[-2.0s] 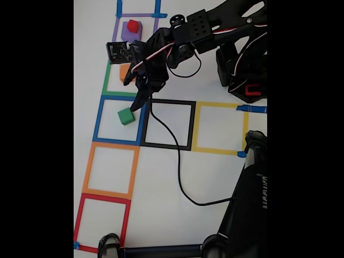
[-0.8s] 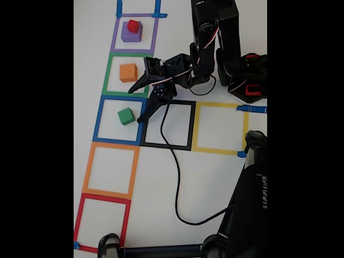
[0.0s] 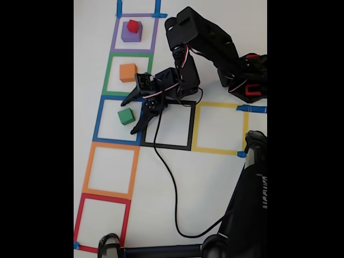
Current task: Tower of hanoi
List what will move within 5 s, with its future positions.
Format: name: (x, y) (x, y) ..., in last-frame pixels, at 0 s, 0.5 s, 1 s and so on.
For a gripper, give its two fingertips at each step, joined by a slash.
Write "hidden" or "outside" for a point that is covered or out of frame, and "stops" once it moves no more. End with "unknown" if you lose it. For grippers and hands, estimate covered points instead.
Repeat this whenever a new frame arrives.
green cube: (126, 116) (126, 116) (126, 115) (120, 112) (112, 96) (114, 64) (120, 47) (127, 41) (117, 52) (124, 60) (125, 63)
black robot gripper: (121, 105)/(131, 133) (119, 109)/(128, 134) (119, 109)/(124, 127) (114, 107)/(117, 122) (107, 90)/(110, 108) (111, 56)/(113, 76) (118, 39)/(118, 59) (126, 32)/(124, 52) (114, 45)/(112, 62) (121, 53)/(118, 69) (122, 55)/(119, 71)

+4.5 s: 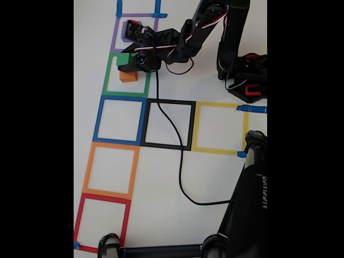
green cube: (124, 60) (125, 63) (126, 65) stops
black robot gripper: (121, 53)/(118, 69) (122, 55)/(119, 71) (123, 57)/(120, 73) (122, 58)/(119, 75) (121, 59)/(119, 75) (120, 59)/(117, 76) (118, 59)/(115, 76) (110, 44)/(108, 56) (123, 23)/(122, 31) outside outside

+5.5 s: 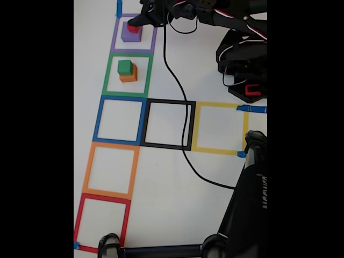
small red cube: (133, 26) (133, 26) (133, 26) (133, 26) (132, 26) (127, 21) (122, 17) (119, 13) (124, 11) (129, 18) (119, 49)
black robot gripper: (140, 2)/(127, 24) (138, 5)/(125, 28) (137, 9)/(125, 30) (136, 13)/(124, 32) (134, 15)/(123, 33) (129, 12)/(119, 28) (124, 9)/(115, 24) (121, 6)/(114, 20) (125, 3)/(122, 19) (130, 9)/(126, 27) (117, 42)/(115, 56)

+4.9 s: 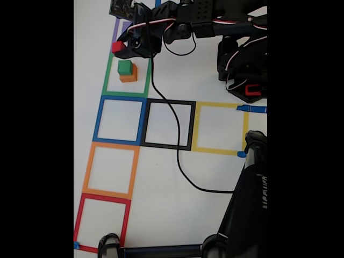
small red cube: (118, 48) (120, 54) (122, 59) (123, 62) stops
black robot gripper: (117, 40)/(114, 55) (119, 47)/(116, 61) (121, 52)/(119, 66) (121, 54)/(119, 69) (118, 52)/(116, 66) (113, 44)/(112, 52) (137, 10)/(135, 16) outside outside (142, 3)/(128, 28) (141, 5)/(126, 32)

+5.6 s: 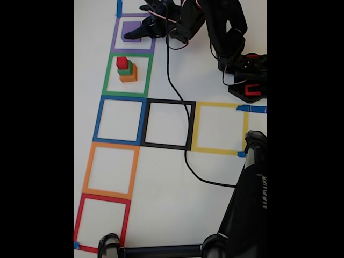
purple block: (132, 32) (132, 32) (132, 32) (132, 32) (132, 31) (132, 30) (132, 29) (133, 27) (132, 31) (116, 19) (100, 7)
black robot gripper: (139, 8)/(124, 37) (136, 15)/(122, 45) (136, 16)/(122, 44) (136, 16)/(123, 42) (137, 17)/(123, 41) (137, 16)/(124, 38) (139, 17)/(126, 37) (140, 17)/(128, 35) (139, 20)/(128, 38) (123, 11)/(113, 26) (106, 2)/(97, 14)

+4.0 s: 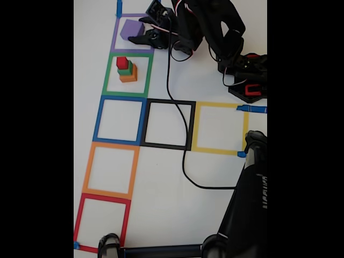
purple block: (132, 31) (116, 19) (100, 7) (103, 24) (112, 49) (120, 73) (118, 99) (120, 111) (119, 117) (119, 118) (121, 115)
black robot gripper: (139, 20)/(128, 38) (123, 11)/(113, 26) (106, 2)/(97, 14) (106, 16)/(101, 32) (110, 36)/(110, 58) (114, 56)/(119, 84) (114, 84)/(120, 109) (117, 97)/(123, 120) (119, 103)/(124, 126) (119, 104)/(125, 127) (109, 99)/(113, 121)

